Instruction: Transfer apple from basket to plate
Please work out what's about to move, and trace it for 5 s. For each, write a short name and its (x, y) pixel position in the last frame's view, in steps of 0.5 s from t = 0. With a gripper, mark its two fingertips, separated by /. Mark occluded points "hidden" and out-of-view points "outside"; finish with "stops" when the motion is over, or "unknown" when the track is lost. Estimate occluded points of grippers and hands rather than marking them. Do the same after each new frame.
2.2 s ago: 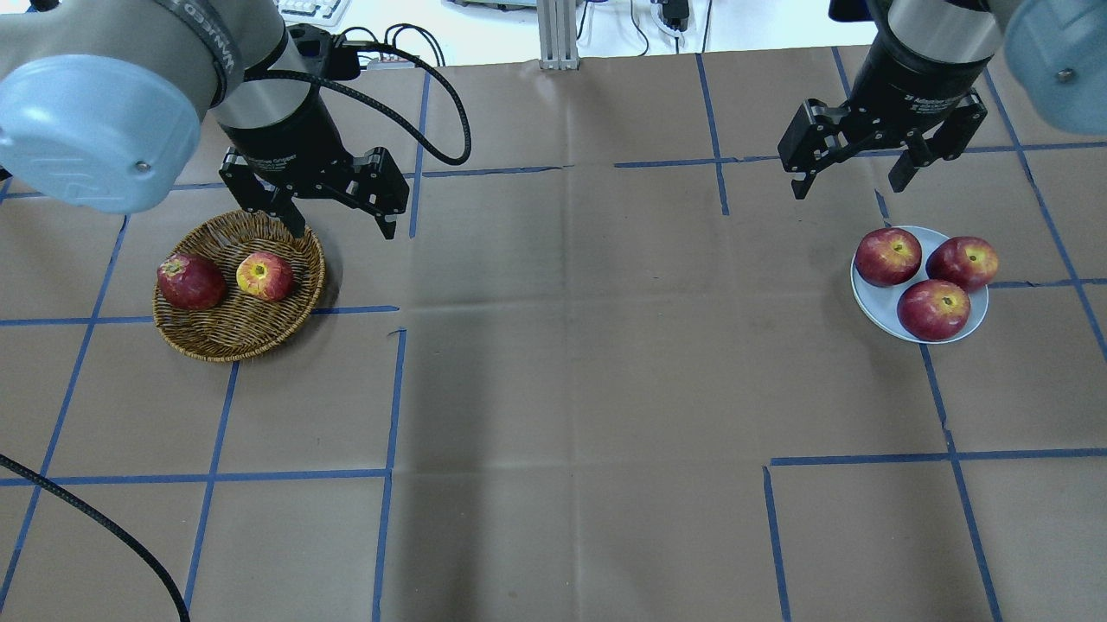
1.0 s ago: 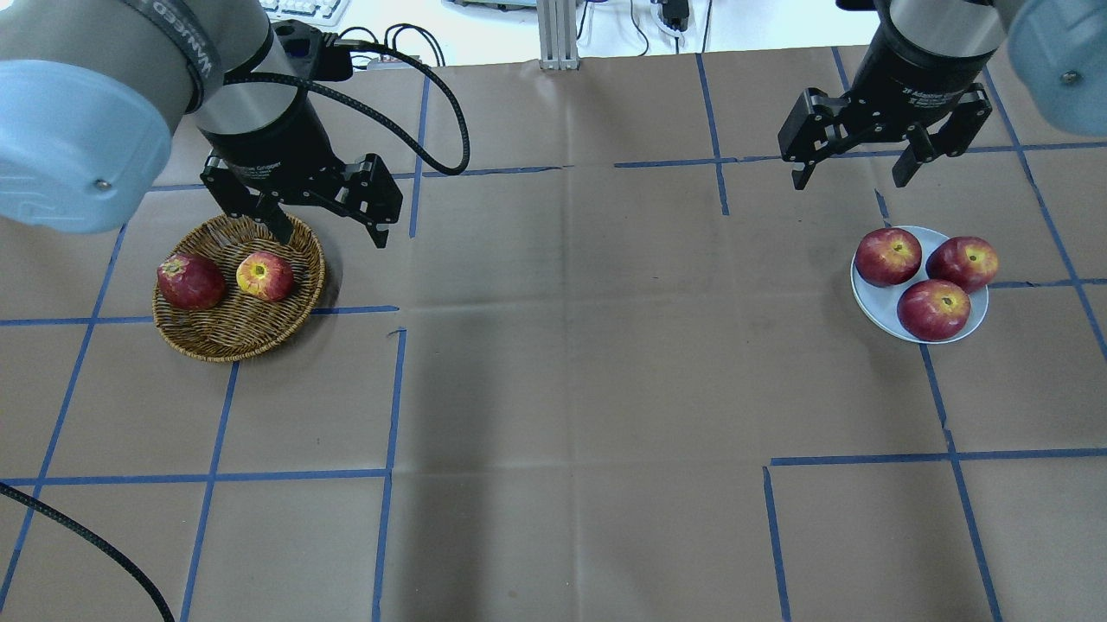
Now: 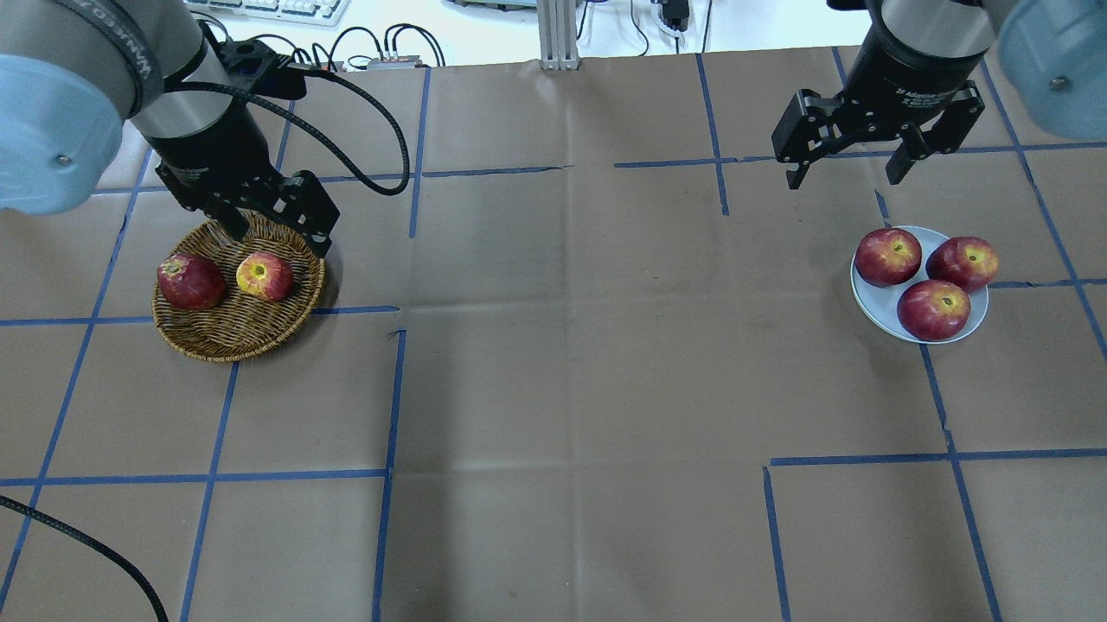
yellow-red apple: (265, 276) (265, 276) (265, 276) (265, 276) (264, 276) (262, 275) (266, 269) (327, 259) (450, 267) (541, 289) (566, 301)
robot's left gripper: (246, 234)/(323, 249) (220, 230)/(285, 247) (229, 244)/(286, 264) (221, 258)/(273, 277) (230, 268)/(281, 285) (241, 275)/(289, 292) (256, 272)/(288, 282) (302, 259)/(340, 268) (432, 273)/(473, 273) (523, 296)/(563, 292) (548, 308)/(586, 305)

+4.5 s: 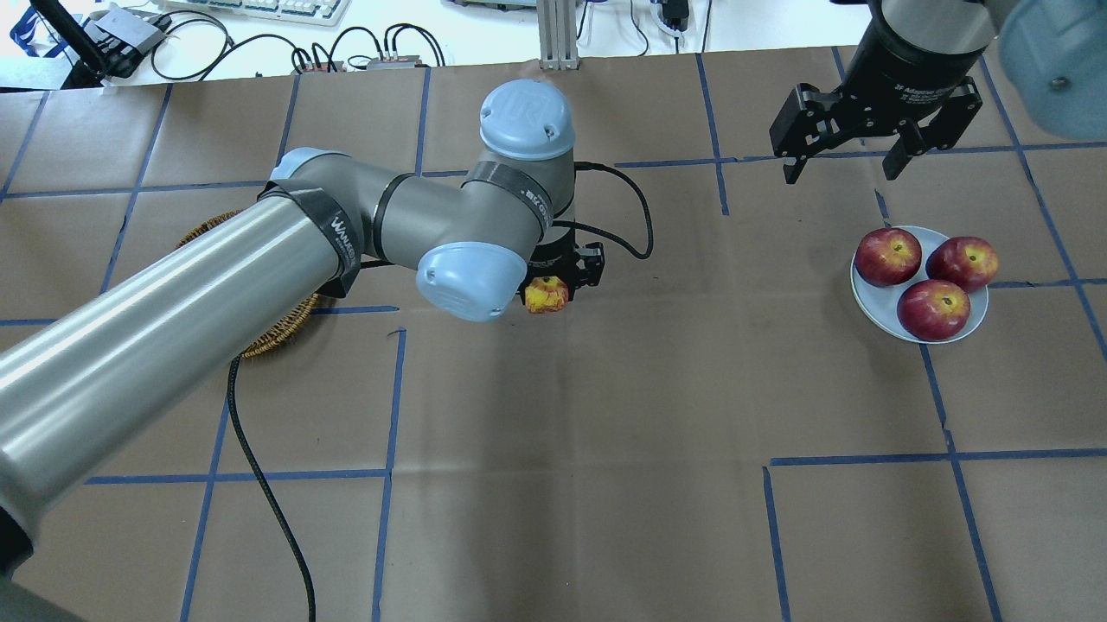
yellow-red apple: (547, 290) (567, 301) stops
robot's left gripper: (525, 297)/(565, 294) (549, 308)/(587, 306) (549, 311)/(591, 308) (546, 312)/(594, 309) (535, 298)/(598, 294) (449, 267)/(524, 268) (298, 260)/(386, 263) (235, 250)/(326, 252) (234, 249)/(324, 253) (239, 248)/(328, 252) (243, 252)/(331, 255)
robot's right gripper: (792, 175)/(883, 172) (791, 175)/(883, 172) (791, 175)/(883, 173) (791, 176)/(883, 174) (791, 176)/(883, 173) (791, 177)/(883, 174) (765, 174)/(853, 171) (650, 189)/(729, 191) (568, 227)/(637, 231) (544, 270)/(607, 273) (544, 299)/(604, 301)

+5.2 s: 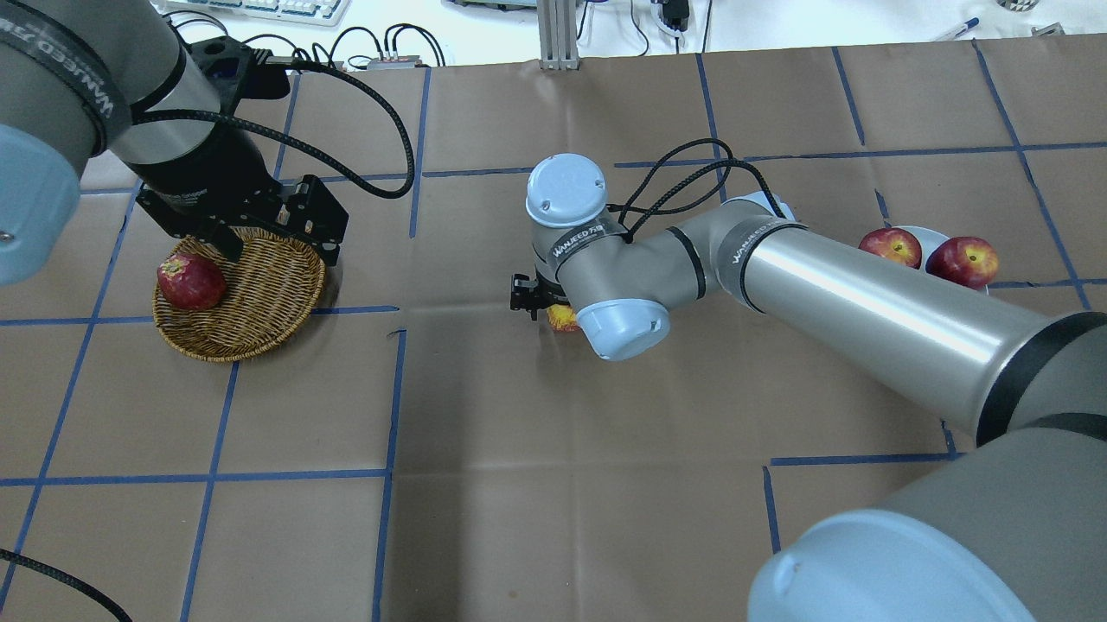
yellow-red apple: (569, 306) (565, 301) (576, 270) (669, 227) (843, 224) (960, 241) (979, 247) (969, 249) (959, 254) stops
robot's right gripper: (540, 310)/(599, 312) (543, 306)/(592, 307) (556, 270)/(593, 272) (647, 227)/(689, 229) (818, 226)/(863, 225) (941, 246)/(986, 241) (951, 249)/(992, 243) (942, 249)/(983, 245) (935, 256)/(975, 252) (926, 256)/(984, 251) (929, 228)/(997, 221)

